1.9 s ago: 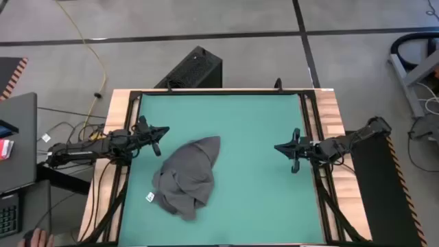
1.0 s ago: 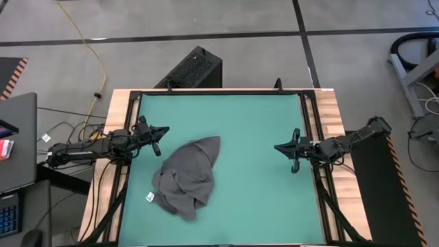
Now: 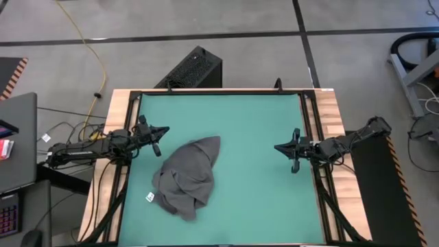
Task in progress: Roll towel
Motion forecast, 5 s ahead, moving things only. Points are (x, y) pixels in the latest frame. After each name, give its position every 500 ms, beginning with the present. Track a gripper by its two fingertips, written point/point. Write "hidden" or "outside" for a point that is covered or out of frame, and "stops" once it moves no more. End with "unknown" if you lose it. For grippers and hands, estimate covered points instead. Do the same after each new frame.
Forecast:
robot's left gripper: (169, 128)/(169, 128) (169, 128)/(169, 128) (169, 127)/(169, 127) (168, 127)/(168, 127) (167, 126)/(167, 126) (170, 130)/(170, 130) (172, 134)/(172, 134) (170, 141)/(170, 142) (154, 152)/(149, 158) (174, 141)/(174, 147) (178, 139)/(178, 145)
robot's right gripper: (273, 148)/(273, 147) (274, 145)/(274, 144) (276, 144)/(276, 143) (276, 138)/(276, 136) (246, 157)/(246, 154) (230, 167)/(230, 165) (224, 173)/(223, 170) (219, 171)/(219, 168) (212, 173)/(213, 159) (210, 145)/(213, 132) (208, 143)/(209, 132)

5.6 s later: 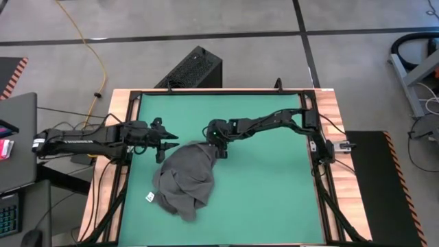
gray towel: (185, 178) (184, 178) (193, 162) (195, 159) (195, 158) (195, 158) (195, 158) (195, 158) (195, 158) (198, 157) (195, 125)
robot's left gripper: (178, 138)/(179, 144) (178, 133)/(179, 139) (175, 133)/(176, 140) (169, 132)/(172, 137) (171, 142)/(173, 147) (169, 144)/(172, 148) (172, 146)/(175, 150) (170, 136)/(173, 142) (173, 141)/(175, 146) (180, 145)/(180, 145) (164, 111)/(164, 111)
robot's right gripper: (212, 143)/(212, 143) (204, 134)/(204, 134) (210, 120)/(210, 120) (211, 119)/(211, 119) (212, 120)/(212, 119) (213, 120)/(213, 120) (213, 121)/(213, 121) (212, 122)/(212, 122) (213, 124)/(213, 124) (215, 118)/(216, 117) (230, 92)/(231, 91)

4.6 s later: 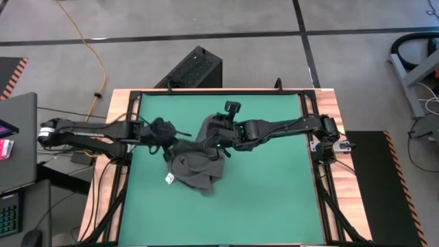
gray towel: (198, 157) (194, 117) (198, 104) (203, 106) (209, 119) (209, 119) (209, 119) (210, 122) (210, 127) stops
robot's left gripper: (178, 139)/(178, 139) (159, 99)/(159, 99) (152, 65)/(152, 65) (161, 112)/(161, 112) (172, 144)/(172, 145) (175, 136)/(177, 142) (173, 135)/(175, 141) (175, 139)/(175, 139) (174, 140)/(174, 141) (171, 143)/(171, 143) (171, 147)/(171, 152)
robot's right gripper: (218, 112)/(218, 111) (235, 83)/(235, 83) (249, 54)/(249, 53) (258, 102)/(258, 102) (256, 125)/(257, 125) (257, 127)/(257, 127) (258, 128)/(258, 127) (258, 129)/(258, 128) (257, 131)/(258, 130) stops

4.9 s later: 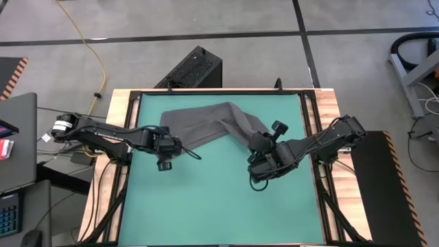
gray towel: (210, 128) (210, 128) (210, 128) (212, 126) (213, 124) (217, 129) (221, 98) (222, 91) (220, 118) (218, 143) (217, 167)
robot's left gripper: (171, 148)/(171, 152) (169, 145)/(170, 151) (167, 146)/(168, 151) (172, 146)/(172, 146) (173, 134)/(173, 134) (156, 106)/(156, 106) (128, 61)/(128, 61) (138, 69)/(138, 69) (148, 130)/(148, 130) (152, 169)/(152, 169) (158, 145)/(158, 145)
robot's right gripper: (258, 132)/(258, 132) (258, 133)/(258, 132) (258, 133)/(258, 132) (258, 133)/(258, 133) (259, 127)/(259, 127) (273, 101)/(274, 101) (315, 59)/(315, 59) (301, 71)/(301, 71) (281, 131)/(281, 130) (290, 177)/(291, 177) (267, 154)/(267, 154)

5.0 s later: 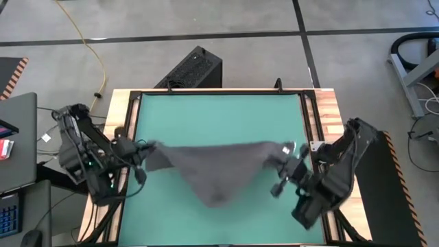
gray towel: (217, 167) (212, 127) (208, 86) (212, 107) (215, 127) (218, 140) (216, 128) stops
robot's left gripper: (158, 145)/(158, 145) (107, 66)/(107, 66) (124, 85)/(124, 85) (148, 154)/(148, 154) (146, 162)/(146, 162) (153, 139)/(153, 139) (143, 107)/(143, 107) (140, 104)/(140, 104) (148, 108)/(148, 108) (152, 109)/(152, 109) (155, 111)/(159, 115)
robot's right gripper: (267, 154)/(267, 154) (301, 66)/(301, 66) (290, 73)/(291, 73) (278, 148)/(278, 148) (294, 175)/(294, 175) (278, 144)/(278, 143) (284, 116)/(285, 116) (289, 113)/(289, 113) (286, 115)/(286, 115) (285, 116)/(285, 115) (282, 116)/(288, 112)

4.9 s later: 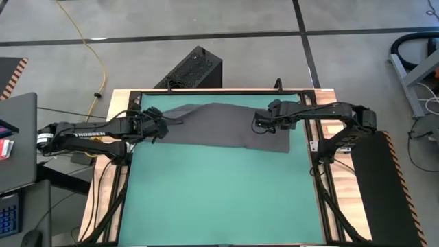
robot's left gripper: (154, 111)/(157, 114) (167, 128)/(170, 135) (174, 143)/(174, 150) (178, 146)/(178, 154) (180, 142)/(180, 149) (177, 141)/(177, 141) (173, 142)/(173, 142) (177, 141)/(177, 142) (182, 137)/(181, 144) (181, 140)/(181, 140) (176, 143)/(176, 143)
robot's right gripper: (282, 116)/(288, 113) (279, 119)/(285, 113) (270, 155)/(272, 147) (273, 159)/(274, 151) (275, 155)/(277, 148) (277, 151)/(277, 151) (279, 155)/(279, 155) (271, 157)/(274, 149) (271, 151)/(274, 142) (274, 148)/(275, 146) (273, 151)/(273, 151)

